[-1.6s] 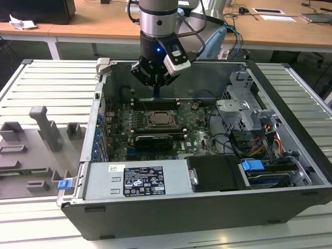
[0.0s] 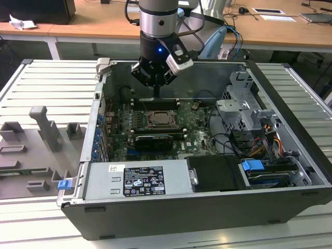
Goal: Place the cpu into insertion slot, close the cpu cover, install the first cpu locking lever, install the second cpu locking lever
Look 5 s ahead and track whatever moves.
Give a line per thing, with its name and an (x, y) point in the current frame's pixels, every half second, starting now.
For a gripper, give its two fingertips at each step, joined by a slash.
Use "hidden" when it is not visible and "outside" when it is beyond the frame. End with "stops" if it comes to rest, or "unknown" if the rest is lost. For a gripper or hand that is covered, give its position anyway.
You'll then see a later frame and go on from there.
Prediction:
gripper: (156, 98)/(156, 98) (156, 98)/(156, 98) (156, 98)/(156, 98) (155, 98)/(155, 98) (150, 98)/(150, 98) (150, 99)/(149, 99) (145, 101)/(145, 101) (137, 104)/(136, 104) (135, 103)/(135, 103) (135, 101)/(135, 101) (137, 101)/(136, 101)

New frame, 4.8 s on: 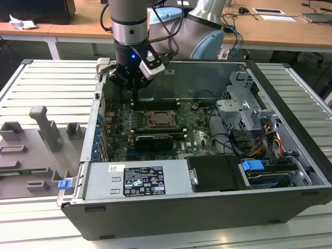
gripper: (136, 101)/(135, 101) (138, 101)/(138, 101) (140, 101)/(139, 101) (141, 101)/(141, 101) (142, 101)/(142, 101) (143, 101)/(143, 101) (144, 101)/(144, 101) stops

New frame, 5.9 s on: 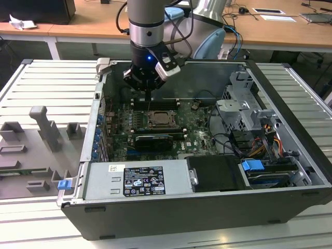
metal CPU locking lever: (150, 102) (156, 106) (158, 107) stops
gripper: (148, 101)/(148, 101) (149, 101)/(148, 101) (149, 101)/(149, 101) (149, 101)/(149, 101) (152, 102)/(152, 102) (155, 104)/(155, 104) (157, 104)/(157, 104) (159, 104)/(158, 104) (160, 104)/(160, 104) (162, 105)/(161, 105) (163, 105)/(163, 105)

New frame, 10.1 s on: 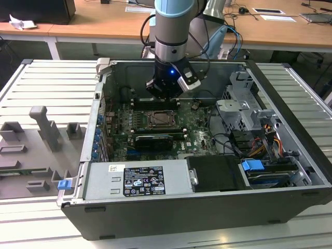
gripper: (166, 107)/(166, 107) (166, 108)/(166, 108) (166, 109)/(166, 109) (166, 109)/(166, 109) (167, 110)/(166, 110) (167, 109)/(167, 109) (167, 104)/(167, 104) (167, 105)/(167, 105) (167, 107)/(167, 107) (167, 109)/(167, 109) (168, 116)/(168, 116)

